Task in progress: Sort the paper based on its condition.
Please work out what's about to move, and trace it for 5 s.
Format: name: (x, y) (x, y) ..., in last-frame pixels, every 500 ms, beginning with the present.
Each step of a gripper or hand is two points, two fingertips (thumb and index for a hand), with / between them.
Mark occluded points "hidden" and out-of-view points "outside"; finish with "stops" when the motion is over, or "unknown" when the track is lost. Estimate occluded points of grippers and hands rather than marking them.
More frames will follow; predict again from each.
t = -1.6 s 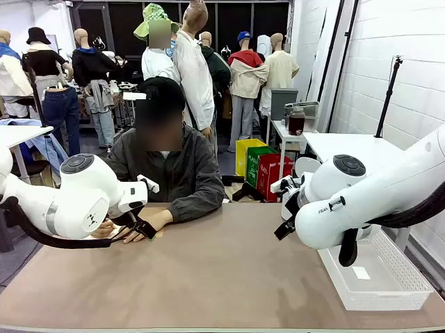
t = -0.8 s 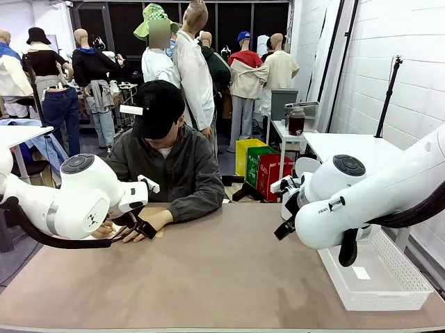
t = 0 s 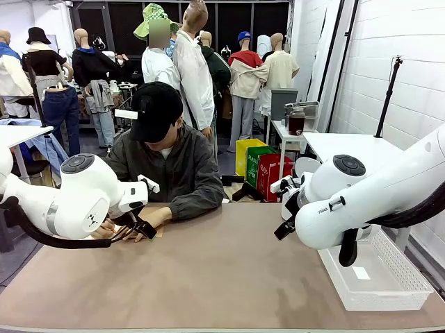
orange pencil: (104, 216) (102, 215) (101, 215) (100, 214) (100, 215) (99, 216) (99, 216) (98, 216) (97, 216) stops
human hand on the left: (113, 223)/(113, 228) (113, 222)/(112, 228) (112, 222)/(112, 228) (112, 221)/(111, 228) (112, 221)/(111, 228) (111, 221)/(109, 228) (111, 221)/(109, 228) (110, 221)/(108, 228) (109, 221)/(108, 228) stops
human hand on the right: (125, 225)/(115, 237) (125, 225)/(116, 237) (124, 225)/(116, 237) (124, 225)/(116, 237) (118, 231)/(121, 244) stops
robot's left gripper: (151, 238)/(132, 226) (152, 238)/(132, 226) (149, 219)/(129, 207) (146, 204)/(123, 191) (146, 200)/(124, 186) (148, 189)/(125, 175) stops
robot's right gripper: (298, 225)/(279, 237) (298, 224)/(279, 237) (297, 207)/(278, 219) (303, 181)/(285, 194) (305, 176)/(286, 189) (301, 169)/(284, 182) stops

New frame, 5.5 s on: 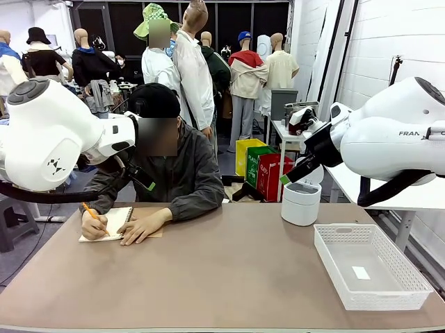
human hand on the right: (118, 232)/(121, 244) (118, 232)/(121, 244) (118, 232)/(121, 244) (118, 232)/(121, 244) (118, 232)/(121, 244) (118, 232)/(121, 244) (118, 232)/(121, 244) (119, 227)/(119, 239) (124, 216)/(115, 227) stops

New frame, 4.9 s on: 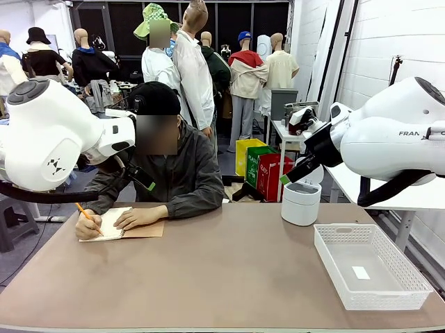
orange pencil: (87, 216) (86, 216) (81, 216) (81, 216) (81, 216) (82, 216) (80, 216) stops
human hand on the left: (99, 221)/(97, 229) (99, 221)/(96, 229) (94, 222)/(92, 230) (95, 222)/(93, 230) (95, 222)/(93, 230) (95, 222)/(93, 230) (92, 222)/(90, 230) stops

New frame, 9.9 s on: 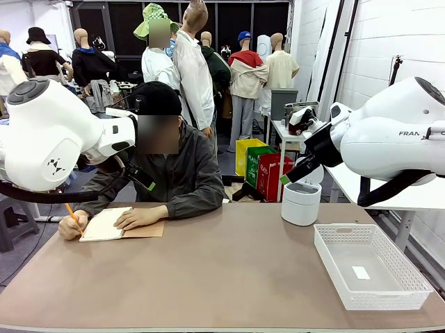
orange pencil: (72, 214) (96, 211) (117, 213) (171, 223) (187, 229) stops
white sheet of notebook paper: (106, 224) (106, 224) (106, 224) (106, 224) (106, 224) (108, 221) (114, 213) (121, 204) (133, 191) (139, 188) (144, 188)
human hand on the left: (86, 222)/(80, 229) (95, 211)/(91, 217) (110, 209)/(113, 215) (116, 226)/(112, 234) (117, 228)/(114, 235) (117, 223)/(117, 232) (130, 212)/(128, 221) (143, 199)/(140, 208) (154, 179)/(153, 187) (155, 174)/(156, 181) (155, 173)/(156, 179)
human hand on the right: (125, 214)/(114, 225) (129, 205)/(118, 219) (129, 209)/(128, 216) (170, 219)/(173, 221) (182, 224)/(189, 223) (172, 218)/(183, 222) (152, 220)/(152, 228) (135, 223)/(127, 233) stops

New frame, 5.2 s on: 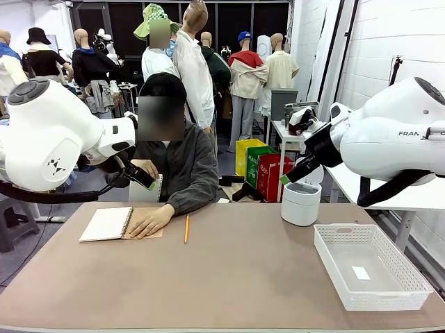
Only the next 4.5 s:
white sheet of notebook paper: (146, 188) (138, 181) (143, 185) (148, 183) (148, 184) (152, 185) (173, 196) (193, 206) (206, 224) (213, 247)
human hand on the left: (154, 173)/(156, 178) (138, 167)/(140, 173) (149, 174)/(154, 182) (145, 183)/(148, 192) (148, 180)/(154, 190) (148, 170)/(152, 180) (145, 176)/(150, 184) (142, 183)/(148, 189) (136, 185)/(140, 191) (129, 184)/(128, 191)
human hand on the right: (137, 223)/(129, 233) (156, 166)/(145, 185) (155, 183)/(149, 188) (152, 176)/(152, 182) (152, 176)/(148, 184) (156, 179)/(145, 186) (173, 187)/(166, 195) (190, 195)/(186, 204) (196, 201)/(192, 209) (195, 206)/(187, 211)

